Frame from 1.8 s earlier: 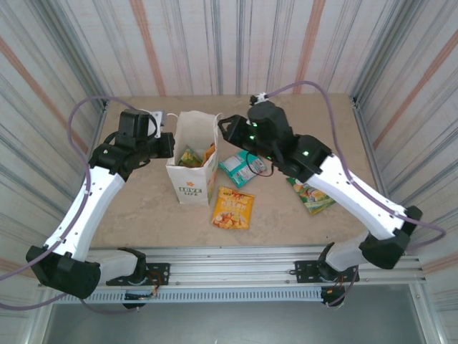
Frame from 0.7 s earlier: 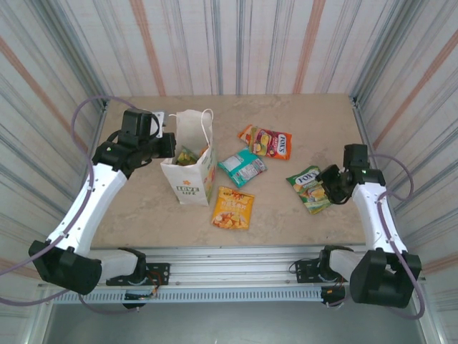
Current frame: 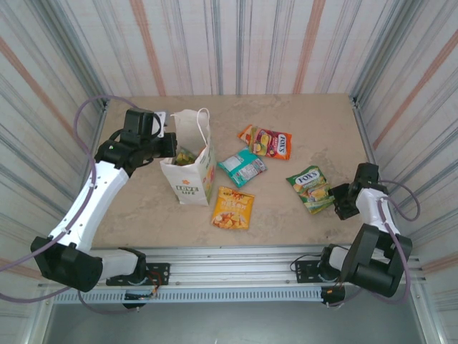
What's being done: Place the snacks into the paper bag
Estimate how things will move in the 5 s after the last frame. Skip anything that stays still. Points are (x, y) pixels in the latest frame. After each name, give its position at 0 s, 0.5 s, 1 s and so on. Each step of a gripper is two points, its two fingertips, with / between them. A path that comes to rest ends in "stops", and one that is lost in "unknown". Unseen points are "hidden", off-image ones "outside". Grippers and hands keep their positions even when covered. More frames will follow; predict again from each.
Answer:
green Fox's candy packet: (313, 189) (313, 189) (313, 189) (313, 189) (298, 191) (298, 190) (297, 189) (297, 184) (295, 166) (281, 139) (254, 120)
robot's right gripper: (330, 196)/(337, 211) (302, 189)/(311, 202) (316, 173)/(328, 185) (321, 176)/(335, 187) (301, 188)/(315, 198) (307, 184)/(322, 192) (305, 188)/(313, 192) (309, 180)/(310, 180) (306, 163)/(307, 164) (294, 137)/(295, 138) (273, 112)/(274, 112)

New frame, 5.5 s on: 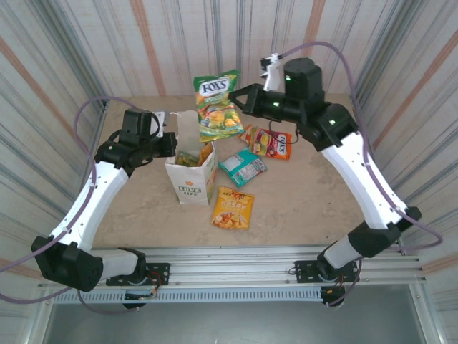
green Fox's candy packet: (218, 107) (204, 130) (205, 143) (194, 159) stops
robot's left gripper: (176, 143)/(176, 143) (176, 143)/(176, 143) (176, 142)/(176, 142) (174, 143)/(177, 143) (162, 144)/(176, 143) (154, 154)/(170, 154) (157, 167)/(173, 168) (156, 168)/(171, 168) (156, 168)/(172, 168) (155, 165)/(170, 165) (157, 162)/(172, 164)
robot's right gripper: (230, 97)/(231, 98) (211, 118)/(212, 118) (211, 128)/(213, 129) (197, 126)/(205, 128) (227, 143)/(237, 143) (248, 169)/(259, 173) (256, 166)/(264, 173) (256, 159)/(267, 161) (252, 161)/(261, 163) (256, 167)/(256, 167) (261, 156)/(261, 156)

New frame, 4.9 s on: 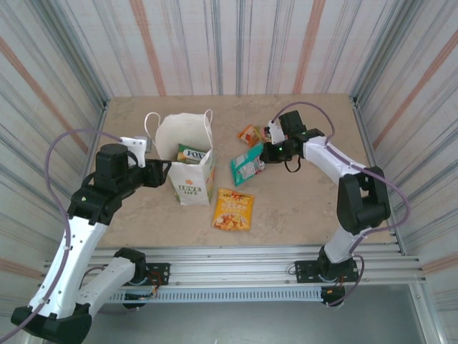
teal snack packet: (248, 164) (255, 158) (257, 162) (241, 195) (236, 193) (229, 184) (213, 141) (191, 106) (176, 123) (181, 143) (183, 143)
robot's left gripper: (154, 162)/(170, 163) (169, 162)/(182, 168) (189, 171)/(196, 184) (212, 175)/(216, 193) (227, 183)/(228, 198) (229, 185)/(229, 188) (209, 138)/(211, 142) (183, 89)/(188, 92) (167, 121)/(171, 121) (180, 143)/(184, 144) (178, 142)/(182, 142)
robot's right gripper: (260, 159)/(260, 159) (267, 151)/(267, 151) (270, 161)/(270, 161) (262, 191)/(262, 191) (258, 187)/(258, 187) (255, 183)/(256, 178) (258, 163)/(270, 147) (253, 162)/(264, 151) (253, 161)/(264, 151) (255, 160)/(267, 150) (256, 159)/(267, 151)

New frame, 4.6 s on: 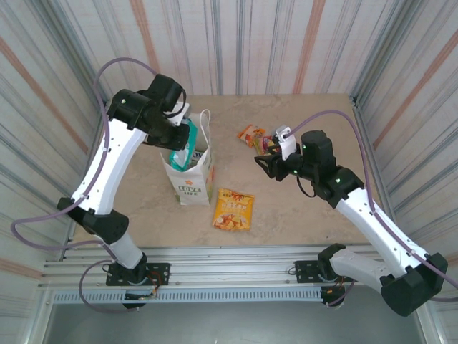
teal snack packet: (183, 145) (183, 143) (190, 153) (192, 154) (192, 154) (192, 154) (192, 154) (192, 154) (192, 154) (192, 154) hidden
red and pink Fox's candy packet: (277, 148) (277, 148) (277, 148) (277, 148) (277, 148) (277, 148) (276, 148) (273, 149) (265, 150) (258, 151) (249, 152)
robot's left gripper: (179, 145)/(183, 146) (179, 142)/(183, 142) (179, 137)/(189, 138) (172, 138)/(186, 140) (180, 144)/(192, 147) (191, 140)/(200, 146) (197, 139)/(205, 145) (197, 138)/(206, 143) (199, 137)/(207, 143) (206, 141)/(214, 149) (218, 148)/(225, 159)
robot's right gripper: (256, 159)/(268, 150) (256, 160)/(267, 152) (256, 160)/(269, 152) (265, 156)/(279, 153) (286, 146)/(300, 148) (289, 140)/(302, 141) (286, 144)/(298, 146) (288, 147)/(289, 147) (291, 147)/(291, 147) (271, 148)/(271, 148) (259, 156)/(259, 156)

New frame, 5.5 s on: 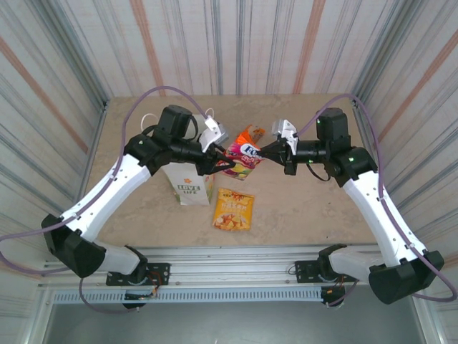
red and pink Fox's candy packet: (241, 153) (226, 144) (189, 127) (176, 128) (185, 136) (191, 140) (200, 143) (211, 146) stops
robot's left gripper: (231, 158)/(234, 165) (224, 159)/(226, 161) (176, 135)/(180, 136) (167, 132)/(171, 131) (184, 144)/(187, 143) (192, 150)/(195, 148) (189, 147)/(199, 143) (165, 139)/(177, 138) (141, 156)/(155, 152) (144, 152)/(157, 149) (143, 149)/(156, 146)
robot's right gripper: (258, 153)/(258, 153) (256, 153)/(262, 138) (261, 142)/(271, 130) (260, 140)/(272, 130) (257, 143)/(268, 135) (255, 145)/(266, 136) (253, 146)/(265, 138) (250, 150)/(261, 144) (248, 145)/(261, 145) (246, 140)/(261, 139) (246, 129)/(262, 129)

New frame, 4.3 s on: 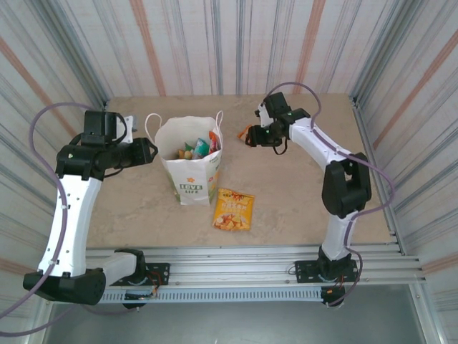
small orange snack packet: (251, 135) (251, 135) (251, 135) (251, 136) (251, 137) (253, 142) (260, 154) (256, 148) (234, 138) (193, 129) (190, 143)
robot's left gripper: (143, 154)/(156, 151) (144, 150)/(157, 147) (144, 149)/(157, 146) (145, 149)/(158, 146) (145, 147)/(158, 144) (144, 147)/(157, 145) (147, 148)/(159, 145) (161, 146)/(171, 147) (163, 145)/(174, 147) (158, 146)/(170, 148) (157, 147)/(169, 149)
robot's right gripper: (247, 143)/(261, 143) (244, 135)/(260, 134) (250, 122)/(265, 124) (251, 127)/(265, 129) (251, 133)/(260, 133) (260, 140)/(260, 140) (270, 151)/(270, 151) (266, 144)/(266, 144) (243, 132)/(244, 132) (200, 120)/(200, 120) (190, 134)/(192, 130)

